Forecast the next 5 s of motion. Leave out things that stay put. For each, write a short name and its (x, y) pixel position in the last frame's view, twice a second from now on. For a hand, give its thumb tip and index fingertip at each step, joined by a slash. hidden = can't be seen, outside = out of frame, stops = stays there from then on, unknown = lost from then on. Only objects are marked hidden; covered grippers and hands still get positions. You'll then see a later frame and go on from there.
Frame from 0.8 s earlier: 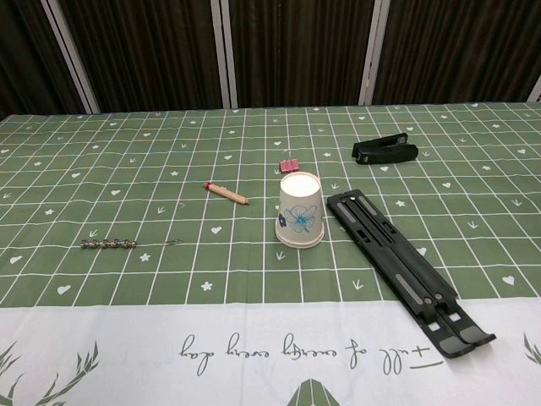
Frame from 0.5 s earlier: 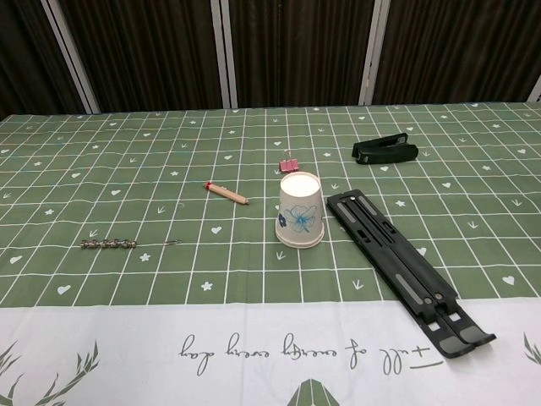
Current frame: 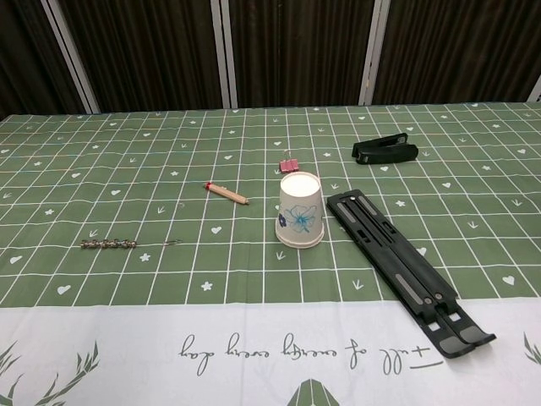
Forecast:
beaded metal rod: (108, 244) (108, 244) (108, 244) (108, 244) (108, 244) (108, 244) (108, 244) (108, 244) (109, 240) (108, 230) (118, 214)
left robot hand: outside outside (57, 215)/(65, 207) (86, 223)/(94, 215) (112, 234)/(118, 224) (119, 242)/(125, 230) (123, 250)/(128, 238) (126, 249)/(129, 241) (125, 241)/(129, 234) (121, 226)/(126, 219) (127, 207)/(131, 199)

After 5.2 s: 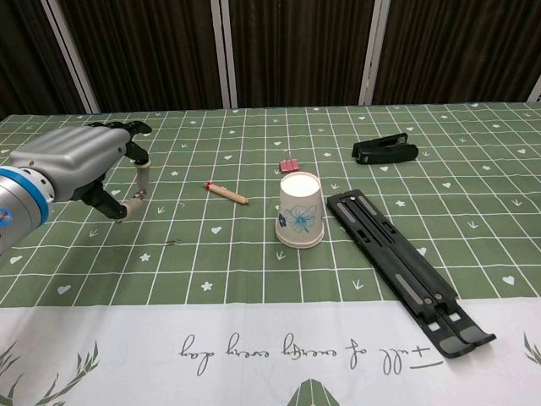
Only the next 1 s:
beaded metal rod: (131, 206) (152, 206) (171, 219)
left robot hand: (138, 200)/(142, 192) (159, 200)/(162, 192) (178, 214)/(181, 206)

